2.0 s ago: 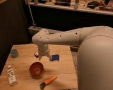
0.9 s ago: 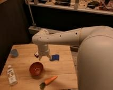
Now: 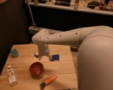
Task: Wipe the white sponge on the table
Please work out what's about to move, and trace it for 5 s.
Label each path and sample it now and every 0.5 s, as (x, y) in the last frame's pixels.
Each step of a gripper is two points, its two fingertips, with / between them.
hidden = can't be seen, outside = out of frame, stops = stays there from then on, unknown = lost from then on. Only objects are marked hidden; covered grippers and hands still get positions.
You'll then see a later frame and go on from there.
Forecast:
robot's right gripper: (40, 59)/(51, 58) (40, 59)/(51, 57) (43, 52)/(52, 47) (48, 51)/(54, 44) (51, 50)/(55, 42) (52, 53)/(55, 45) (52, 56)/(56, 49) (51, 58)/(54, 51) (50, 59)/(54, 52) stops

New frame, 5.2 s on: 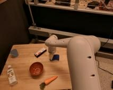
blue sponge: (54, 58) (54, 58) (54, 58) (54, 58) (54, 58) (54, 58) (53, 58) (49, 57) (46, 55) hidden hidden
white and black box: (40, 53) (40, 53) (40, 53) (40, 53) (40, 53) (40, 53) (40, 53) (40, 53) (40, 52) (40, 50) (41, 48)
robot's right gripper: (50, 59)/(53, 52) (50, 60)/(53, 53) (50, 61)/(53, 54) (51, 58)/(52, 56) (51, 57)/(51, 57) (50, 58)/(51, 56) (50, 59)/(51, 56) (44, 58)/(45, 55) (43, 55)/(44, 52) (44, 50)/(45, 48) (46, 47)/(47, 45)

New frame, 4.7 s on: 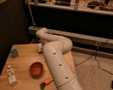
blue sponge: hidden hidden (53, 46) (57, 45) (60, 46) (64, 47) hidden hidden hidden (66, 58) (65, 61)
robot's right gripper: (45, 49)/(46, 46) (47, 47)/(48, 45) (51, 46)/(52, 43) (55, 45)/(56, 43) (58, 45)/(60, 44) (61, 46)/(63, 45) (63, 48)/(65, 46) (63, 51)/(65, 49) (61, 54)/(63, 52) (62, 57)/(63, 55) (61, 60)/(62, 57)

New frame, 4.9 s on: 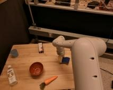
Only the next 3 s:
blue sponge: (65, 60) (63, 62) (58, 63) (53, 63) (49, 63) (47, 60) (46, 57)
robot's right gripper: (61, 59)/(62, 57) (59, 61)/(60, 59) (54, 64)/(54, 61) (48, 64)/(49, 61) (44, 63)/(45, 60) (42, 59)/(43, 57) (42, 57)/(43, 55)

